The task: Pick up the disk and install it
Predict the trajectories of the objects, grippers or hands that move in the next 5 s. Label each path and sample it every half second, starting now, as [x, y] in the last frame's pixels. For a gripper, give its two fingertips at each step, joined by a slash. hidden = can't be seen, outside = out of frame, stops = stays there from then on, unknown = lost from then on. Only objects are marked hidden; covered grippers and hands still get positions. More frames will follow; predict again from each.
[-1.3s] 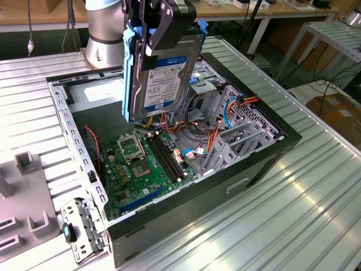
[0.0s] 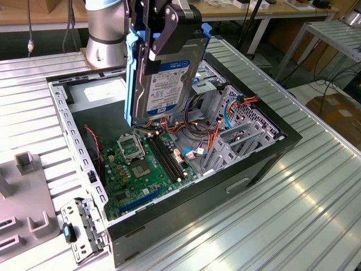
hard disk in blue caddy: [166, 76] [174, 76] [182, 76] [190, 76] [194, 79] [197, 81] [201, 82] [207, 81] [213, 81] [218, 81] [222, 82]
gripper: [144, 61]/[153, 74] [152, 62]/[162, 74] [167, 60]/[177, 72] [174, 60]/[184, 71] [177, 63]/[186, 74] [179, 66]/[189, 78] [183, 66]/[193, 78] [192, 64]/[202, 76] [194, 64]/[205, 75] [195, 64]/[205, 75] [199, 68]/[209, 80]

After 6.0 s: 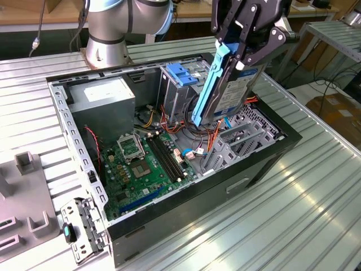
hard disk in blue caddy: [232, 84] [236, 87] [240, 89] [245, 92] [250, 95] [254, 96] [256, 97] [257, 98] [256, 100] [256, 103] [255, 105]
gripper: [220, 67]/[230, 78] [225, 70]/[236, 81] [232, 73]/[242, 84] [238, 77]/[249, 88] [243, 79]/[254, 90] [250, 80]/[261, 90] [251, 81]/[262, 91] [251, 83]/[262, 93] [251, 85]/[261, 96] [250, 87]/[260, 98] [251, 89]/[262, 100]

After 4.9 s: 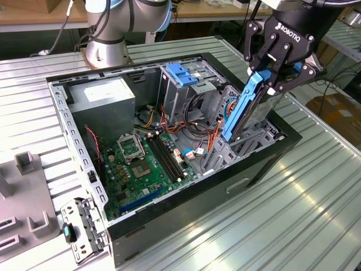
hard disk in blue caddy: [256, 104] [255, 106] [254, 107] [254, 108] [253, 109] [252, 111] [251, 113] [249, 117] [248, 120] [246, 122] [244, 125]
gripper: [251, 89]/[261, 99] [251, 90]/[261, 100] [250, 91]/[261, 101] [250, 92]/[260, 102] [250, 93]/[260, 103] [249, 95]/[259, 105] [247, 98]/[257, 108] [246, 100]/[256, 110] [244, 104]/[253, 114] [242, 107]/[251, 117] [241, 110]/[250, 119]

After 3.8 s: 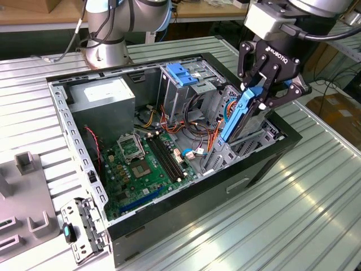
hard disk in blue caddy: [248, 119] [247, 121] [245, 124] [244, 126] [242, 129] [242, 129] [241, 130] [241, 130] [240, 132] [239, 134] [237, 137]
gripper: [245, 103]/[254, 112] [243, 106]/[252, 116] [241, 109]/[250, 118] [240, 111]/[249, 121] [239, 113]/[247, 123] [238, 115]/[247, 124] [238, 115]/[247, 124] [238, 115]/[247, 125] [237, 117]/[245, 126] [236, 119]/[244, 129] [235, 120]/[244, 130]

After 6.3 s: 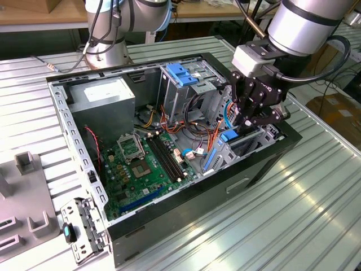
gripper: [237, 122]/[243, 129] [242, 124]/[243, 125] [243, 125]/[243, 125] [243, 125]/[243, 125] [243, 125]/[243, 125] [243, 124]/[244, 124] [249, 122]/[249, 122] [253, 121]/[253, 121] [254, 120]/[254, 120] [255, 117]/[255, 118] [256, 114]/[256, 114]

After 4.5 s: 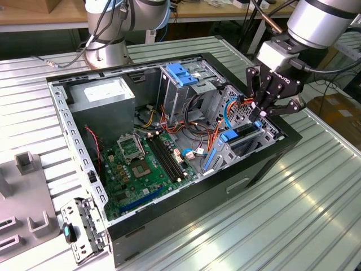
gripper: [255, 117]/[255, 118] [256, 114]/[256, 114] [257, 111]/[257, 112] [257, 111]/[257, 112] [257, 110]/[257, 110] [255, 106]/[255, 106] [255, 105]/[255, 105] [255, 101]/[258, 103] stops

